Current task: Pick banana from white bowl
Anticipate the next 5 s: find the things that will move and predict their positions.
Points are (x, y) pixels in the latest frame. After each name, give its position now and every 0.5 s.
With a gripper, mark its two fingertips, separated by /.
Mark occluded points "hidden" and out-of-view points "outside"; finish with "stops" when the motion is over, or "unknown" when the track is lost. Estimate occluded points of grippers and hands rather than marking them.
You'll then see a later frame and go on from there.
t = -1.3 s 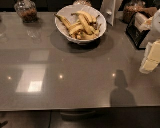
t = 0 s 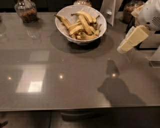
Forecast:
robot gripper with cream fingers: (120, 52)/(122, 48) (107, 39)/(109, 36) (94, 26)/(96, 24) (89, 23)/(91, 21) (85, 24)/(87, 21) (82, 26)/(84, 22) (80, 28)/(83, 22) (79, 29)/(83, 22) (79, 28)/(84, 20) (80, 27)/(84, 20) (81, 26)/(85, 19)

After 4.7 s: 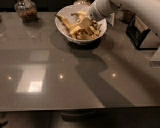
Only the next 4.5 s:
yellow banana: (85, 24) (85, 24) (85, 24) (86, 24) (86, 24) (87, 24) (89, 25) (90, 24) (92, 23) (89, 18)
curved yellow banana with stem: (84, 16) (84, 16) (84, 16) (83, 16) (83, 15) (83, 15) (82, 16) (81, 17) (81, 17) (80, 19)
robot gripper with cream fingers: (80, 26)/(85, 19) (81, 26)/(85, 19) (81, 26)/(85, 19) (82, 27)/(85, 20) (82, 27)/(86, 20) (83, 27)/(86, 20) (85, 26)/(87, 19) (86, 24)/(89, 17) (87, 22)/(90, 15) (87, 19)/(89, 12)

